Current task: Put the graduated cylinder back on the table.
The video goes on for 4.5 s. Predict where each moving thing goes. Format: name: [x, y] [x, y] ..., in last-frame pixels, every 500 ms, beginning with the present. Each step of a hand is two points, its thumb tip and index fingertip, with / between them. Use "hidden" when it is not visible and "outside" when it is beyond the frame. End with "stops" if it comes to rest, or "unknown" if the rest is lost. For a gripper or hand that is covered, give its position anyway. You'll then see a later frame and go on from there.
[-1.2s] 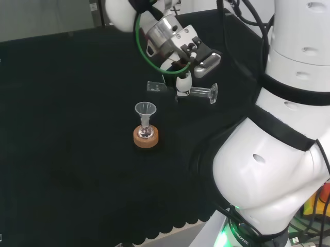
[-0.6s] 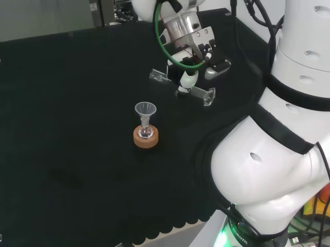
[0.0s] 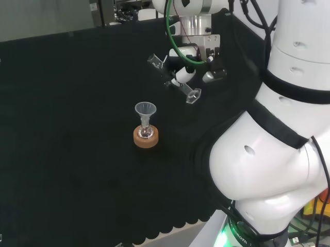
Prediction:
clear graduated cylinder: [173, 78] [165, 73] [156, 68] [154, 73] [153, 72] [153, 71] [153, 72] stops
black and white robot hand: [167, 84]/[162, 73] [158, 79]/[155, 68] [150, 74]/[147, 63] [147, 78]/[145, 68] [147, 77]/[145, 68] [147, 75]/[145, 67] [148, 76]/[144, 68] [150, 76]/[143, 65] [153, 64]/[145, 48] [159, 48]/[152, 29]

